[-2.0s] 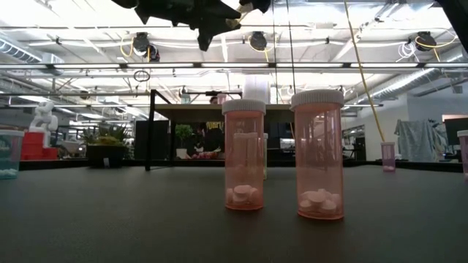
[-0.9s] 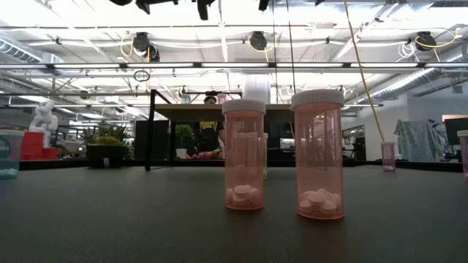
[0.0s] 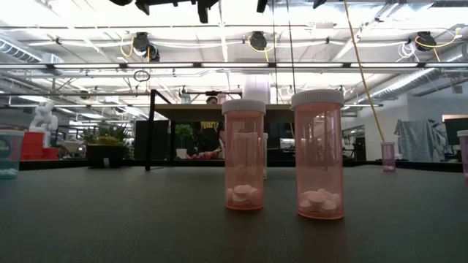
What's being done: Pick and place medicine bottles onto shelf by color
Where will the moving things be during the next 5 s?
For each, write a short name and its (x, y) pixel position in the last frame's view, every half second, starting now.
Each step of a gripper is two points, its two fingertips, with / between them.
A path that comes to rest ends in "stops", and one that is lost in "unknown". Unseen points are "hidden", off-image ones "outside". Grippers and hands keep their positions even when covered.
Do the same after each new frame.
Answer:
yellow pill bottle: hidden hidden hidden (243, 57) (246, 80) (249, 99) stops
left gripper: outside (234, 3)/(227, 0) (221, 30)/(222, 18) (207, 54)/(216, 36) (190, 68)/(201, 56) (176, 79)/(189, 71) (176, 79)/(189, 71) (176, 78)/(189, 70) outside outside (135, 2)/(126, 0)
right gripper: outside outside outside (242, 46)/(245, 50) (243, 73)/(247, 76) (245, 93)/(249, 95) (247, 87)/(252, 89) (250, 82)/(255, 84) outside outside (249, 27)/(257, 24)

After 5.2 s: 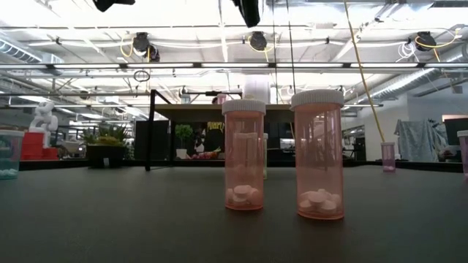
left gripper: (135, 2)/(126, 0) outside outside outside (112, 35)/(112, 20) (121, 53)/(126, 34) (127, 72)/(129, 69) (116, 83)/(118, 80) (110, 82)/(114, 80) (115, 94)/(118, 91) (121, 92)/(125, 89)
right gripper: (249, 27)/(257, 24) outside outside outside (397, 53)/(399, 49) (413, 103)/(428, 103) (399, 122)/(414, 121) (380, 127)/(394, 126) (371, 129)/(395, 129) (367, 118)/(385, 122) (289, 107)/(293, 103)

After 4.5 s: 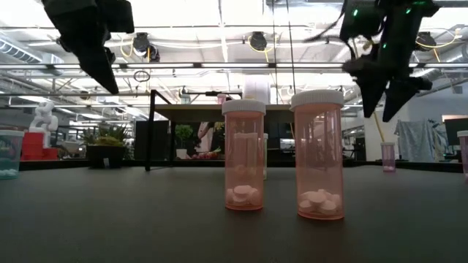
orange pill bottle: (246, 159) (246, 159) (246, 159) (246, 159) (246, 159) (246, 159) (245, 144) (246, 69) (279, 76) (282, 87) (284, 96)
left gripper: (115, 94)/(118, 91) (121, 92)/(125, 89) (126, 91)/(130, 87) (127, 91)/(132, 83) (128, 91)/(134, 79) (129, 92)/(135, 80) (130, 92)/(135, 81) (140, 93)/(143, 90) (175, 74)/(184, 62) (177, 72)/(186, 60) (177, 70)/(187, 57)
right gripper: (367, 118)/(385, 122) (289, 107)/(293, 103) (229, 102)/(222, 92) (240, 116)/(233, 112) (251, 130)/(245, 131) (247, 134)/(244, 134) (249, 118)/(244, 119) (249, 60)/(242, 54) (278, 69)/(276, 67) (280, 85)/(283, 82) (281, 94)/(286, 89)

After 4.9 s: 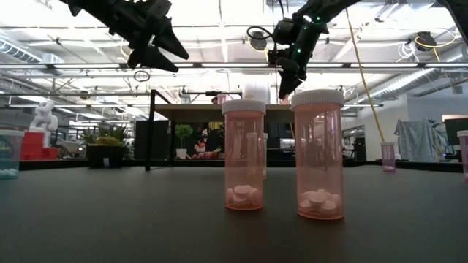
orange pill bottle: (319, 154) (319, 154) (319, 154) (319, 154) (319, 154) (319, 154) (319, 154) (319, 154) (319, 154) (319, 154) (322, 181)
left gripper: (178, 71)/(188, 58) (176, 64)/(185, 51) (175, 57)/(182, 44) (176, 45)/(177, 30) (180, 18)/(176, 9) outside outside outside (146, 22)/(148, 18) (132, 31)/(135, 27) (129, 33)/(132, 29)
right gripper: (281, 99)/(287, 94) (280, 78)/(281, 71) (280, 57)/(275, 48) (270, 32)/(261, 18) (296, 18)/(289, 8) outside outside outside (213, 49)/(200, 27) (296, 78)/(269, 25) (360, 96)/(296, 102)

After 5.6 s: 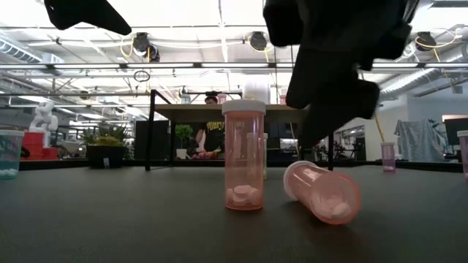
orange pill bottle: (322, 192) (321, 192) (320, 192) (330, 191) (358, 190) (380, 190) (391, 192) stops
left gripper: (127, 35)/(131, 31) (135, 50)/(139, 46) (143, 64)/(147, 60) (145, 77)/(149, 73) (137, 86)/(142, 83) (126, 90)/(131, 88) (109, 88)/(114, 86) (110, 84)/(115, 81) (133, 78)/(138, 75) (112, 72)/(119, 40) (110, 73)/(118, 42)
right gripper: (303, 148)/(292, 107) (314, 160)/(285, 125) (324, 172)/(278, 143) (332, 168)/(283, 141) (335, 140)/(306, 108) (366, 139)/(336, 111) (437, 176)/(376, 167) (458, 177)/(386, 165) (440, 140)/(371, 102) (352, 102)/(276, 77) (231, 71)/(222, 61)

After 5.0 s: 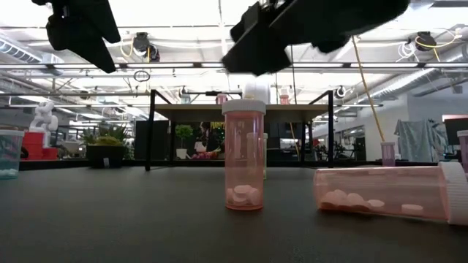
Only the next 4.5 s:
orange pill bottle: (244, 155) (244, 155) (242, 151) (240, 116) (264, 50) (289, 85) (288, 96) stops
left gripper: (110, 73)/(118, 42) (109, 74)/(114, 43) (108, 75)/(112, 45) (115, 78)/(118, 54) (145, 92)/(149, 90) (170, 100)/(175, 98) (172, 102)/(182, 100) (170, 104)/(181, 103) (167, 105)/(178, 105) (166, 106)/(176, 105)
right gripper: (231, 71)/(222, 61) (243, 93)/(218, 96) (246, 104)/(217, 113) (240, 84)/(230, 84) (266, 40)/(260, 36) (286, 78)/(286, 76) (284, 91)/(288, 88) (285, 91)/(287, 88) (291, 93)/(283, 88) (292, 91)/(283, 87)

